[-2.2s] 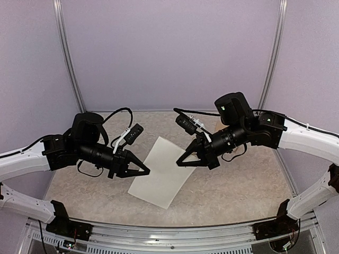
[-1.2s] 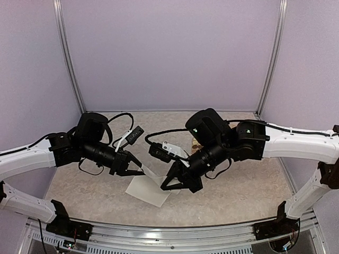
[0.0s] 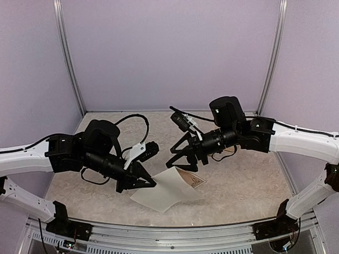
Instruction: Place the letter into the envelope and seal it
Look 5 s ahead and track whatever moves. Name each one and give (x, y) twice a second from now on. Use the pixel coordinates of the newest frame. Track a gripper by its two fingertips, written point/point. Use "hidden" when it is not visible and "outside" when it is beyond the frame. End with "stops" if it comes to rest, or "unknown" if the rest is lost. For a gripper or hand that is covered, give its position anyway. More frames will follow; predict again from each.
white paper letter: (168, 189) (164, 197) (160, 198) (157, 194) (157, 194) (157, 193) (157, 190) (158, 192) (158, 195) (158, 197) (159, 199)
robot's left gripper: (155, 184)/(155, 185) (156, 182)/(156, 182) (155, 181)/(155, 181) (153, 179)/(153, 180) (148, 172)/(148, 179) (140, 169)/(140, 181) (143, 175)/(144, 182) (145, 183)/(145, 183) (145, 186)/(145, 186) (145, 188)/(145, 189) (148, 180)/(149, 189)
robot's right gripper: (167, 165)/(171, 152) (163, 189)/(162, 174) (156, 195)/(155, 184) (156, 194)/(155, 191) (155, 193)/(155, 193) (155, 191)/(155, 191) (154, 187)/(154, 187) (154, 184)/(153, 178) (154, 179)/(153, 176) (153, 182)/(153, 182) (154, 185)/(154, 184)

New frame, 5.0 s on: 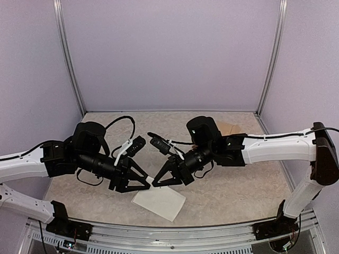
white paper letter: (159, 199) (160, 200) (157, 197) (155, 194) (154, 192) (152, 190) (154, 191) (148, 168) (130, 138) (119, 131) (114, 128)
robot's left gripper: (149, 178)/(149, 187) (152, 181)/(152, 181) (148, 175)/(148, 176) (145, 173)/(145, 173) (140, 171)/(140, 171) (137, 166)/(138, 172) (151, 175)/(151, 181) (147, 163)/(147, 163) (121, 126)/(121, 126) (107, 124)/(108, 124) (108, 124)/(108, 124)
robot's right gripper: (153, 185)/(153, 185) (154, 187)/(154, 186) (156, 187)/(156, 187) (161, 186)/(161, 186) (167, 184)/(167, 183) (171, 187)/(171, 187) (172, 188)/(172, 188) (190, 154)/(198, 151) (231, 139)/(243, 145) (234, 138)/(239, 141) (238, 134)/(238, 134)

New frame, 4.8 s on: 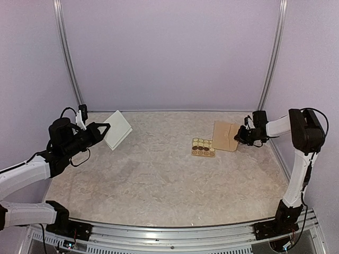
white paper letter: (115, 130) (112, 126) (114, 131) (118, 134) (125, 130) (129, 128) (154, 140) (175, 154) (187, 172) (188, 180) (187, 182)
brown envelope: (226, 137) (227, 125) (188, 158) (171, 184) (171, 184) (171, 184) (171, 184) (170, 184) (170, 185) stops
robot's left gripper: (108, 125)/(109, 125) (103, 121)/(103, 121) (106, 127)/(107, 127) (108, 130)/(108, 130) (115, 128)/(115, 128) (117, 126)/(118, 126) (126, 134)/(130, 131) (138, 164)/(148, 159) (147, 184)/(157, 179) (152, 188)/(160, 184) (154, 189)/(160, 187)
robot's right gripper: (236, 138)/(236, 138) (232, 121)/(232, 122) (195, 159)/(195, 159) (184, 164)/(199, 171) (150, 131)/(158, 133) (134, 134)/(136, 135) (143, 134)/(143, 134) (184, 162)/(184, 162) (194, 175)/(194, 175) (192, 180)/(192, 180) (190, 183)/(190, 183)

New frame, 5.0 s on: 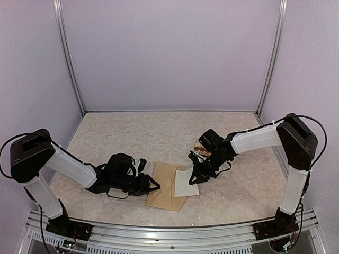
white paper letter: (187, 182) (184, 180) (184, 179) (185, 179) (185, 180) (183, 181) (180, 183) stops
brown envelope: (168, 186) (172, 185) (176, 184) (178, 185) stops
robot's left gripper: (153, 189)/(159, 187) (157, 190)/(161, 188) (158, 190)/(163, 188) (154, 186)/(162, 184) (158, 184)/(166, 182) (160, 183)/(167, 181) (161, 183)/(167, 182) (161, 183)/(167, 181) (151, 167)/(162, 165) (133, 148)/(142, 144) (157, 164)/(163, 162)
robot's right gripper: (190, 183)/(190, 183) (185, 181)/(185, 181) (181, 179)/(184, 180) (186, 174)/(195, 174) (187, 174)/(195, 174) (187, 177)/(192, 177) (182, 180)/(186, 180) (180, 180)/(185, 180) (187, 158)/(201, 157) (205, 143)/(217, 143) (197, 169)/(206, 171)

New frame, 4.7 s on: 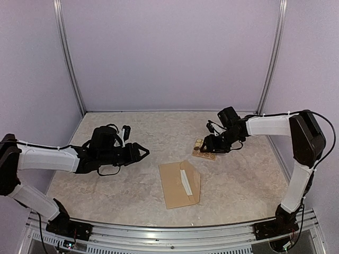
sheet of round stickers: (205, 149) (205, 149) (205, 149) (205, 149) (205, 149) (205, 149) (205, 149) (205, 152) (205, 161) (205, 170) (206, 175)
robot's left gripper: (140, 155)/(149, 152) (165, 169)/(170, 168) (169, 180)/(172, 179) (169, 180)/(172, 180) (173, 179)/(175, 178) (177, 181)/(178, 181) (176, 181)/(178, 181) (178, 166)/(182, 165) (183, 157)/(188, 156) (193, 165)/(199, 164) (195, 179)/(199, 178)
robot's right gripper: (201, 151)/(210, 152) (189, 170)/(198, 172) (180, 173)/(189, 174) (175, 183)/(179, 184) (175, 184)/(178, 185) (176, 182)/(181, 184) (194, 143)/(203, 145) (198, 146)/(206, 147) (201, 161)/(209, 163) (202, 159)/(212, 160) (201, 156)/(207, 157)

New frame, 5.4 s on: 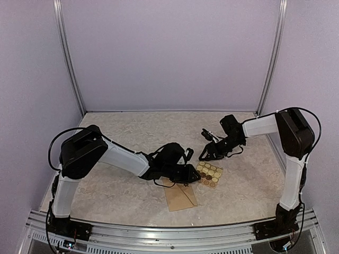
sheet of round stickers: (208, 175) (208, 179) (206, 165) (200, 155) (194, 146) (191, 142) (190, 141) (192, 137) (196, 128) (194, 133) (194, 133)
robot's left gripper: (196, 178)/(200, 178) (196, 178)/(199, 177) (177, 164)/(187, 163) (181, 148)/(192, 146) (189, 150)/(193, 149) (191, 149)/(191, 149) (185, 146)/(185, 146) (186, 148)/(186, 148) (161, 128)/(167, 129) (182, 142)/(187, 142) (186, 140)/(191, 139)
robot's right gripper: (200, 159)/(206, 159) (202, 167)/(204, 168) (206, 153)/(206, 153) (200, 126)/(200, 126) (194, 127)/(195, 127) (196, 128)/(198, 128) (202, 149)/(196, 146) (199, 148)/(199, 148) (198, 133)/(198, 133) (194, 139)/(194, 139) (191, 140)/(191, 140)

